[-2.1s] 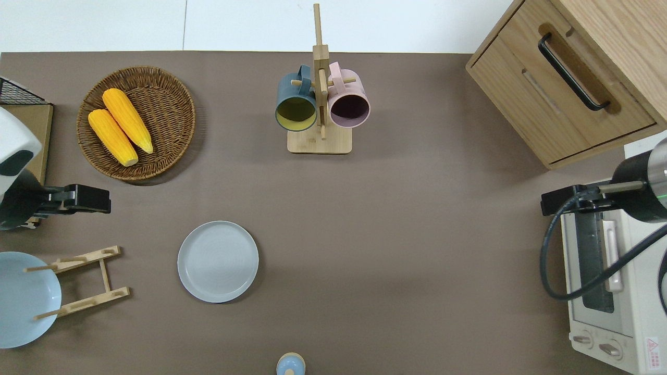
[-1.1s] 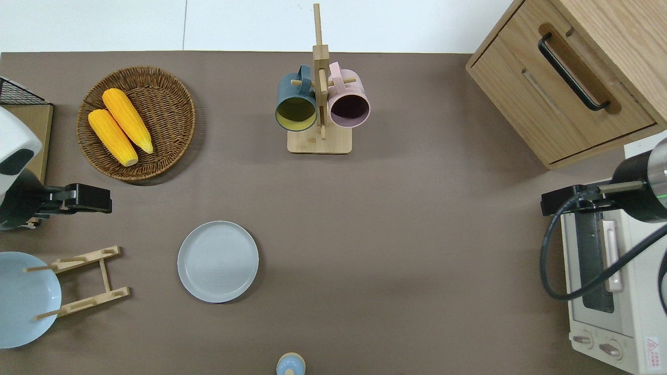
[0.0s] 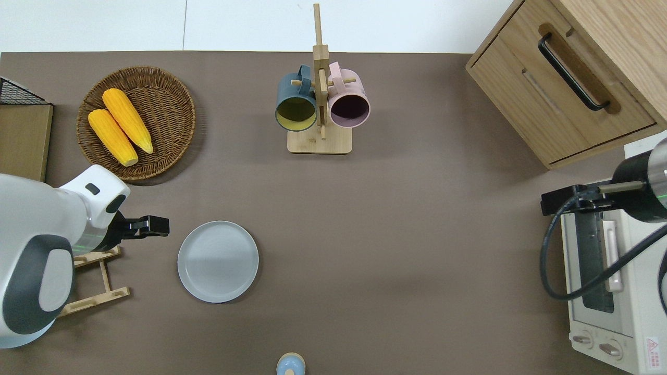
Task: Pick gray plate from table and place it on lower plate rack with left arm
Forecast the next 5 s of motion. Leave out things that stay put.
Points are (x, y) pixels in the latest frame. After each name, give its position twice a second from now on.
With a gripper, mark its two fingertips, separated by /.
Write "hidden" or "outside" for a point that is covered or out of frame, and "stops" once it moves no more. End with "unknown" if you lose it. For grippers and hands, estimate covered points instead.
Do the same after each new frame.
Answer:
gray plate: (218, 261) (218, 261) (218, 261) (218, 261) (222, 257) (225, 252) (226, 251) (223, 245) (213, 234) (198, 227) (171, 231)
robot's left gripper: (165, 232)/(121, 239) (180, 248)/(140, 257) (196, 253)/(159, 263) (197, 257)/(167, 265) (190, 262)/(187, 263) (191, 262)/(189, 263) (191, 262)/(190, 262) (187, 257)/(185, 258) (169, 244)/(167, 244) (151, 235)/(150, 236) (128, 239)/(126, 239)

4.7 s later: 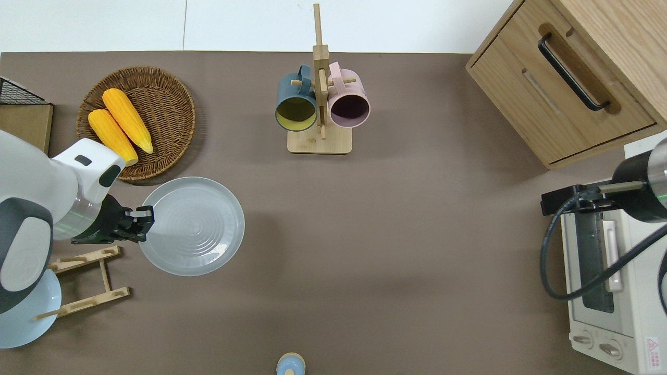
gray plate: (192, 226) (152, 236) (113, 245) (69, 263) (29, 275) (29, 279) (42, 281) (56, 283) (67, 280) (72, 278) (74, 280)
robot's left gripper: (144, 237)/(142, 237) (112, 241)/(110, 241) (64, 254)/(61, 254) (12, 272)/(10, 273) outside outside outside (12, 291)/(9, 292) (26, 289)/(24, 290) (32, 288)/(30, 288) (53, 281)/(15, 289)

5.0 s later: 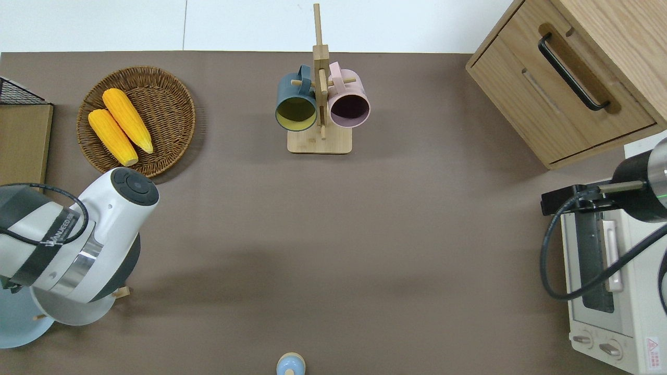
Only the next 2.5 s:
robot's left gripper: (53, 281)/(15, 289) (68, 275)/(8, 280) (81, 255)/(14, 257) (105, 237)/(43, 239) (102, 214)/(39, 217) (111, 189)/(52, 190)

